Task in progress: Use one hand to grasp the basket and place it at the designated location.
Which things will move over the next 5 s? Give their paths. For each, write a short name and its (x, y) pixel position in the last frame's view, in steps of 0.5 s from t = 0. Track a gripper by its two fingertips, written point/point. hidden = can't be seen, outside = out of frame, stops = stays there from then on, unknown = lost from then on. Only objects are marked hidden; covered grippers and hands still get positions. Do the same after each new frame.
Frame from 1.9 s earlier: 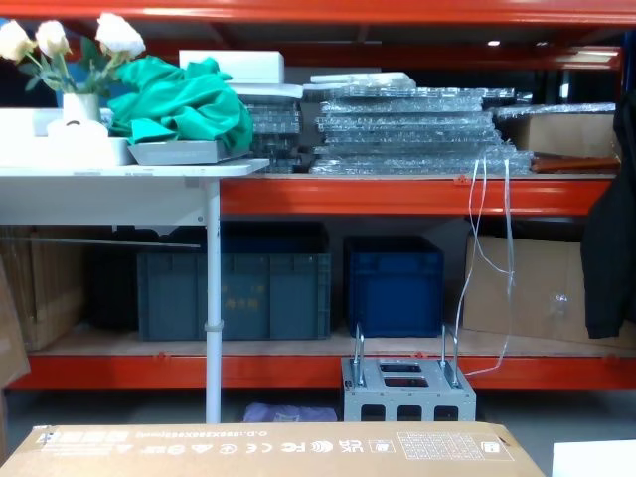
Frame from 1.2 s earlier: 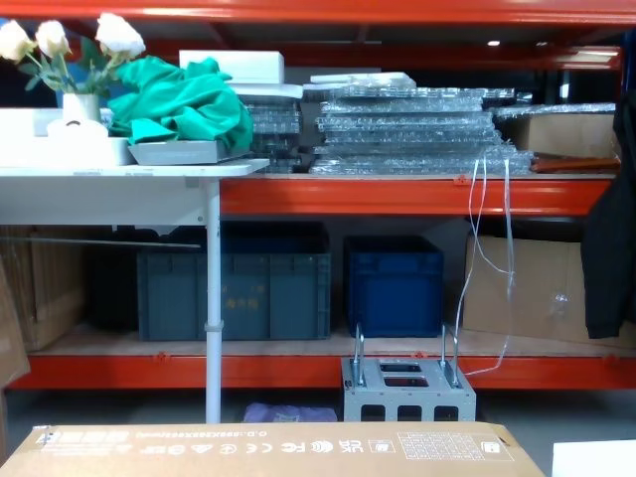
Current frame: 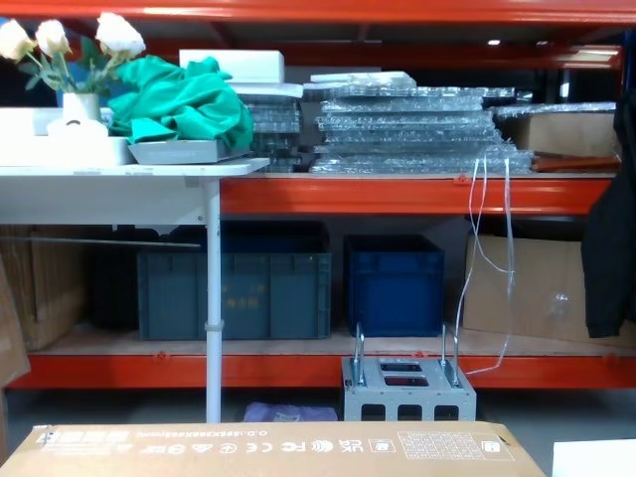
clear plastic basket with red bar handle: hidden hidden hidden hidden hidden hidden hidden hidden hidden (601, 229) (540, 268)

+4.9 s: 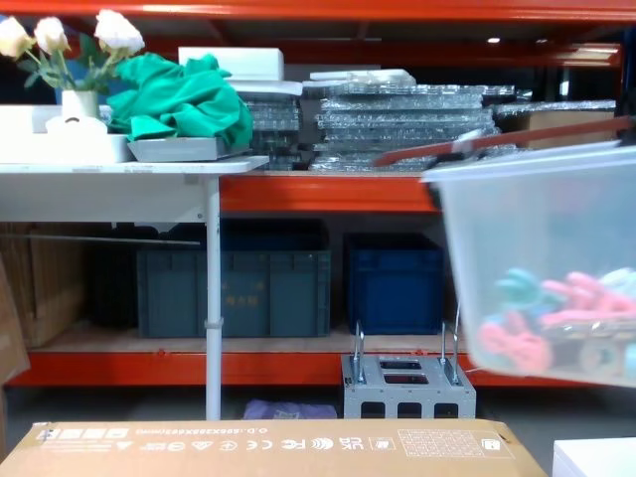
clear plastic basket with red bar handle: (547, 260) (512, 298) (477, 335) (445, 362) (425, 386) (412, 408) (412, 426) (419, 441) stops
black two-finger gripper: outside (551, 187)/(548, 183) (502, 220)/(498, 215) (454, 280)/(447, 272) (434, 334)/(426, 324) (433, 385)/(424, 372) (437, 427)/(427, 417) (444, 463)/(433, 460) (456, 475)/(439, 475) (470, 475)/(446, 475) (484, 475)/(452, 475)

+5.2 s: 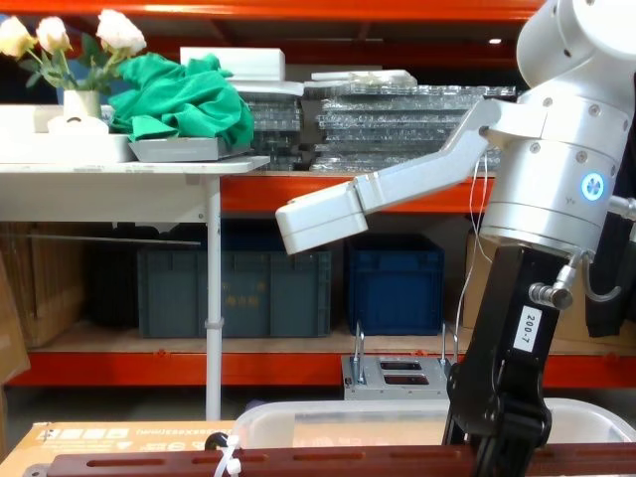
black two-finger gripper: (490, 475)/(455, 475) (497, 475)/(447, 475) (494, 475)/(441, 470) (485, 475)/(437, 458) (487, 446)/(443, 425) (486, 352)/(452, 331) (486, 265)/(459, 246) (481, 205)/(458, 189) (481, 202)/(459, 184) (484, 239)/(460, 219) (487, 296)/(455, 274)

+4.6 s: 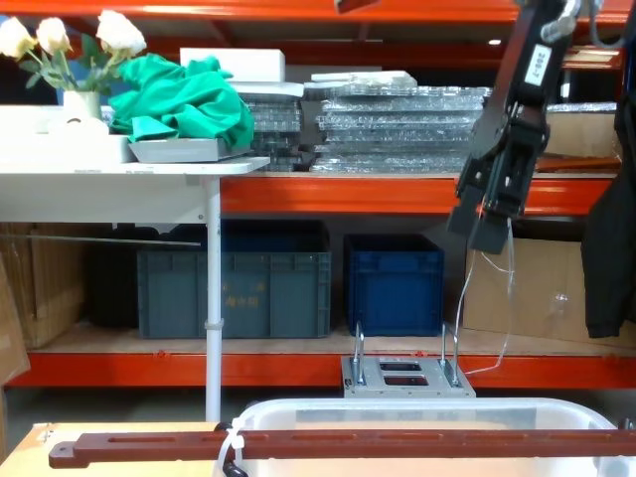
black two-finger gripper: (486, 250)/(459, 234) (488, 313)/(453, 288) (490, 375)/(447, 342) (502, 443)/(456, 405) (511, 473)/(465, 434) (511, 475)/(465, 457) (511, 475)/(462, 472) (511, 475)/(462, 475) (508, 475)/(467, 475) (500, 475)/(476, 475) (499, 475)/(477, 475)

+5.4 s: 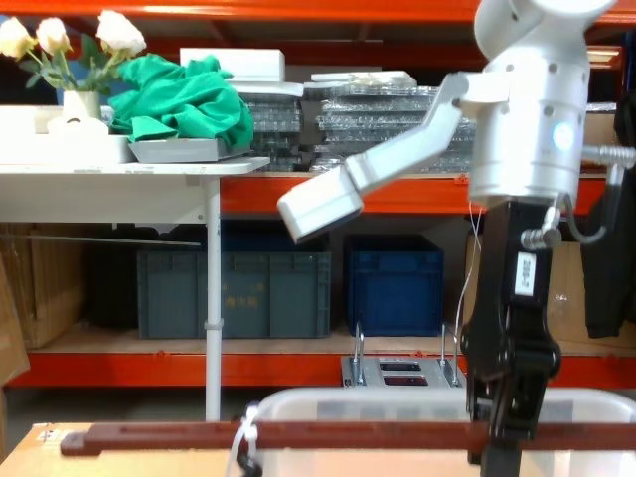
clear plastic basket with red bar handle: (435, 435) (443, 395) (464, 361) (487, 332) (521, 312) (560, 308) (593, 307) (620, 303) (631, 293) hidden hidden
black two-finger gripper: (499, 475)/(481, 464) (492, 384)/(479, 372) (498, 299)/(488, 291) (525, 247)/(520, 240) (582, 230)/(579, 225) (634, 231)/(631, 226) outside outside outside outside outside

